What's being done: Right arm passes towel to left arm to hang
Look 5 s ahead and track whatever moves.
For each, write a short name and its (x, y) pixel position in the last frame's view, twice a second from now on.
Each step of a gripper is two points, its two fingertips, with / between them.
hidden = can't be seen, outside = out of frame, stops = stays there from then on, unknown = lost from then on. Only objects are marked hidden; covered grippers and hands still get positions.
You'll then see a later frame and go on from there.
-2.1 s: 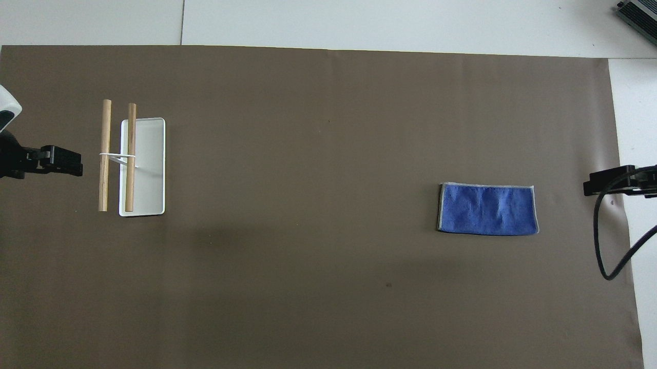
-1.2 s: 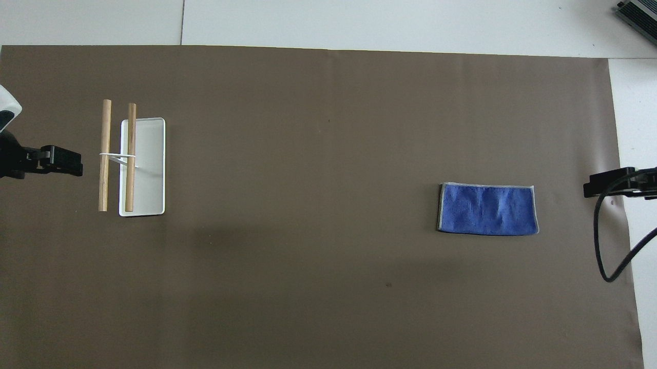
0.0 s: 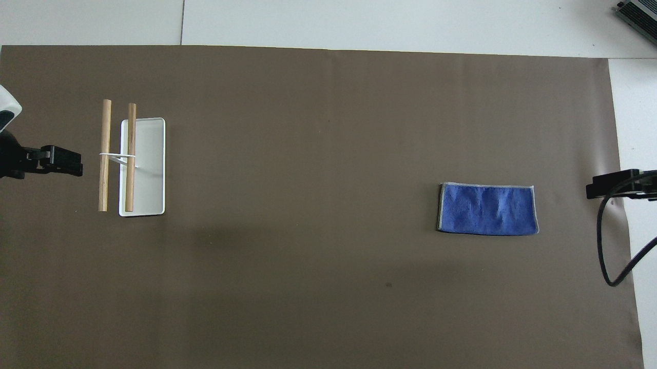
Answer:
blue towel: (488, 209) (488, 209) (488, 209) (488, 209) (488, 209) (488, 209) (488, 209) (488, 209) (488, 209) (487, 203) (475, 182)
robot's right gripper: (649, 194)/(591, 192) (648, 197)/(590, 195) (646, 198)/(589, 196) (643, 195)/(586, 193) (602, 180)/(553, 179) (547, 188)/(507, 187) (520, 197)/(485, 198) (515, 204)/(481, 205) (513, 207)/(481, 208) (497, 205)/(494, 205) (489, 181)/(487, 180)

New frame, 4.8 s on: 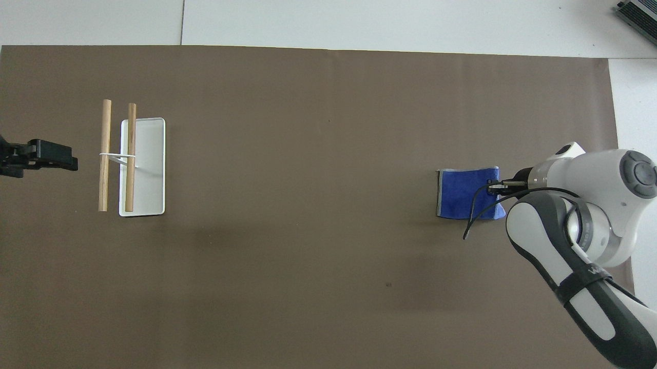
blue towel: (481, 194) (462, 158) (403, 136) (335, 123) (294, 122) (281, 126) (278, 125) (279, 124) (277, 124) (233, 122) (234, 128)
robot's left gripper: (72, 164)/(20, 170) (77, 146)/(34, 168) (126, 113)/(103, 154) (170, 95)/(169, 143) (212, 85)/(220, 132) (238, 85)/(246, 132) (244, 87)/(250, 129) (250, 102)/(251, 114) (249, 107)/(249, 108) (235, 95)/(234, 96) (202, 86)/(202, 87)
robot's right gripper: (491, 191)/(489, 191) (477, 153)/(475, 152) (414, 127)/(413, 125) (348, 112)/(348, 110) (315, 112)/(315, 110) (305, 117)/(305, 114) (302, 117)/(303, 115) (302, 117)/(302, 115) (302, 117)/(302, 115) (318, 132)/(321, 102) (384, 133)/(371, 104)

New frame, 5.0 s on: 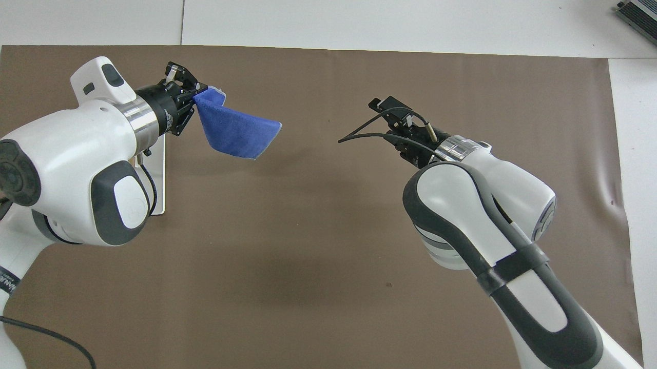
blue towel: (235, 128) (169, 125) (138, 124) (110, 121) (94, 118) (103, 122) (107, 124) (115, 132) stops
robot's left gripper: (203, 86)/(203, 87) (146, 92)/(146, 93) (91, 98)/(91, 99) (55, 100)/(55, 101) (28, 97)/(27, 98) (44, 106)/(43, 107) (57, 114)/(56, 115) (85, 110)/(85, 111) (84, 107)/(83, 108) (68, 116)/(68, 117) (78, 121)/(76, 125)
robot's right gripper: (383, 133)/(370, 104) (432, 120)/(405, 104) (487, 118)/(451, 117) (536, 127)/(495, 128) (584, 157)/(539, 155) (620, 165)/(569, 158) (646, 174)/(593, 164) (653, 175)/(599, 165) (640, 174)/(586, 166) stops

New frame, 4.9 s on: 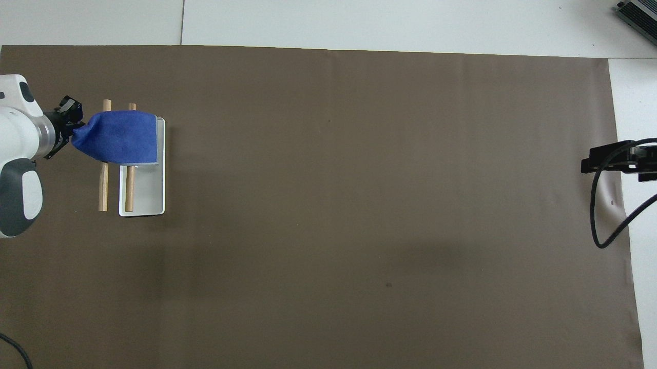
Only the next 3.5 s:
robot's left gripper: (78, 123)/(77, 124) (74, 103)/(59, 131) (62, 86)/(43, 123) (66, 76)/(46, 114) (93, 87)/(59, 120) (106, 124)/(57, 144) (82, 131)/(23, 147) (68, 134)/(3, 149)

